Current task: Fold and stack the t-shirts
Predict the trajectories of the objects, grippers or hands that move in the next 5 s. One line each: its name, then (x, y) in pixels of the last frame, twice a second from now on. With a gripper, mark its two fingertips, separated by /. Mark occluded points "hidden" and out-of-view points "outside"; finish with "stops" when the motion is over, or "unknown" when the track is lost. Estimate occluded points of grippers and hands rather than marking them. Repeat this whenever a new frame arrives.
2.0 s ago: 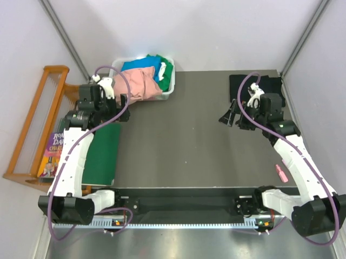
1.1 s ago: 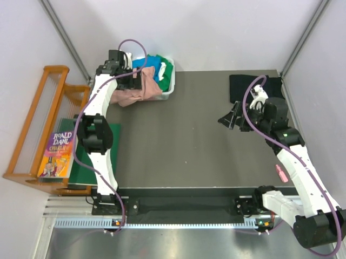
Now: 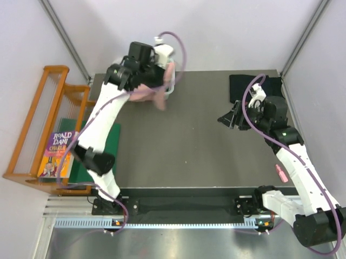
pink printed t-shirt: (153, 86) (189, 164) (183, 170) (181, 168) (179, 168) (179, 169) (178, 169) (178, 169) (178, 169) (176, 161) (186, 152)
robot's left gripper: (162, 83)/(163, 83) (171, 117)/(172, 118) (173, 125)/(174, 126) (154, 130)/(155, 131) (143, 132)/(153, 137) (154, 130)/(166, 138) (154, 141)/(166, 149) (155, 143)/(167, 150) (155, 142)/(167, 148) (152, 131)/(164, 136) (153, 127)/(165, 132)
robot's right gripper: (218, 119)/(229, 119) (225, 116)/(235, 116) (221, 123)/(233, 123) (217, 175)/(229, 173) (214, 187)/(228, 185) (193, 191)/(207, 184) (190, 202)/(204, 195) (196, 206)/(209, 200) (195, 201)/(196, 200) (202, 160)/(202, 160) (225, 131)/(225, 131)

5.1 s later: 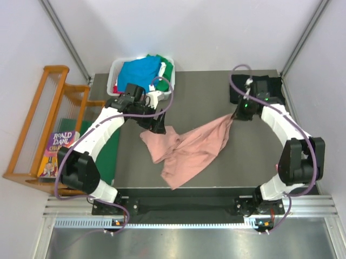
pink printed t-shirt: (189, 149) (198, 139) (196, 141) (196, 141) (196, 141) (196, 141) (196, 141) (194, 142) (192, 145) (208, 171) (201, 167)
robot's left gripper: (154, 127)/(166, 133) (169, 138)/(181, 147) (178, 120)/(192, 128) (189, 129)/(202, 138) (187, 129)/(198, 136) (187, 129)/(192, 131) (190, 127)/(190, 127) (150, 98)/(150, 98) (132, 114)/(132, 114) (132, 133)/(132, 133) (141, 135)/(141, 135)
robot's right gripper: (232, 118)/(232, 118) (222, 114)/(222, 114) (222, 119)/(222, 119) (222, 118)/(222, 118) (222, 120)/(222, 120) (221, 121)/(221, 121) (221, 120)/(221, 120) (226, 108)/(226, 108) (252, 121)/(252, 121) (263, 120)/(263, 120) (236, 116)/(236, 116)

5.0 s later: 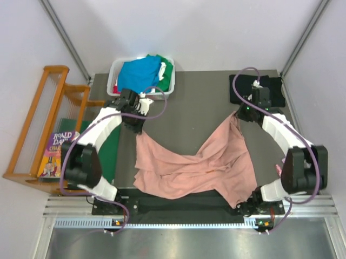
pink printed t-shirt: (201, 167) (195, 152) (193, 148) stops
robot's left gripper: (141, 133)/(141, 133) (130, 113)/(131, 113) (126, 114)/(142, 119) (129, 143)/(144, 147) (130, 142)/(142, 144) (129, 143)/(139, 145) (127, 143)/(137, 144) (133, 144)/(133, 144) stops
robot's right gripper: (235, 115)/(235, 115) (228, 95)/(240, 100) (220, 111)/(238, 115) (220, 137)/(234, 140) (221, 137)/(232, 139) (222, 138)/(230, 139) (221, 140)/(229, 141) (222, 147)/(227, 147) (217, 151)/(226, 152) (216, 151)/(221, 152) (217, 146)/(217, 146)

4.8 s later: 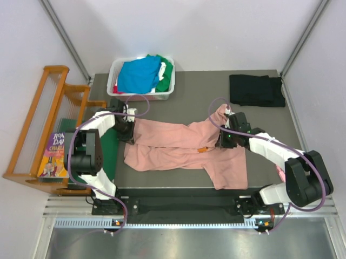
pink printed t-shirt: (193, 148) (193, 148) (192, 147) (192, 138) (191, 134) (188, 136) (185, 139) stops
robot's left gripper: (134, 144)/(134, 144) (133, 141)/(133, 141) (131, 119)/(131, 119) (116, 91)/(116, 91) (91, 108)/(91, 108) (111, 103)/(111, 103) (128, 95)/(128, 95) (128, 93)/(128, 93) (126, 95)/(126, 95) (124, 91)/(124, 91) (125, 89)/(125, 89)
robot's right gripper: (216, 145)/(218, 146) (218, 145)/(218, 145) (223, 129)/(223, 129) (240, 119)/(240, 119) (319, 133)/(319, 133) (255, 104)/(255, 104) (238, 98)/(238, 98) (235, 90)/(235, 90) (240, 98)/(240, 98) (238, 95)/(238, 95) (237, 95)/(237, 95)

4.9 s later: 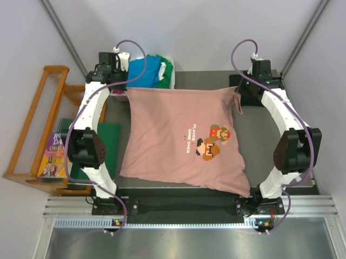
pink printed t-shirt: (184, 138) (185, 145) (187, 152) stops
robot's left gripper: (124, 87)/(124, 87) (126, 98)/(126, 98) (128, 131)/(128, 131) (129, 137)/(129, 137) (124, 135)/(139, 140) (129, 131)/(139, 132) (134, 124)/(135, 124) (129, 124)/(139, 125) (133, 126)/(136, 127) (132, 125)/(132, 125) (131, 121)/(131, 121)
robot's right gripper: (237, 91)/(237, 91) (239, 112)/(239, 112) (237, 140)/(238, 140) (228, 145)/(240, 148) (221, 107)/(235, 114) (208, 115)/(219, 119) (208, 116)/(218, 119) (209, 117)/(219, 120) (210, 117)/(219, 120) (211, 121)/(220, 123) (212, 123)/(220, 125)

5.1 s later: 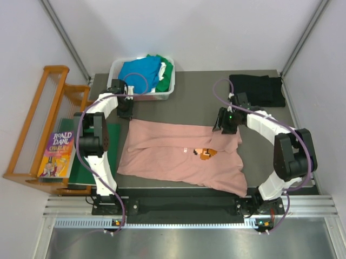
pink printed t-shirt: (184, 153) (184, 153) (188, 152) (189, 149) stops
robot's left gripper: (131, 119)/(131, 119) (131, 119)/(131, 119) (131, 120)/(131, 120) (132, 118)/(132, 118) (122, 116)/(133, 116) (132, 144)/(141, 147) (130, 150)/(137, 152) (135, 148)/(139, 150) (136, 148)/(136, 148) stops
robot's right gripper: (213, 130)/(221, 133) (220, 141)/(230, 144) (223, 134)/(231, 139) (225, 127)/(232, 132) (224, 125)/(234, 131) (227, 123)/(238, 128) (226, 134)/(237, 140) (226, 134)/(236, 139) (224, 137)/(233, 141) (220, 154)/(231, 157) (223, 152)/(234, 157)

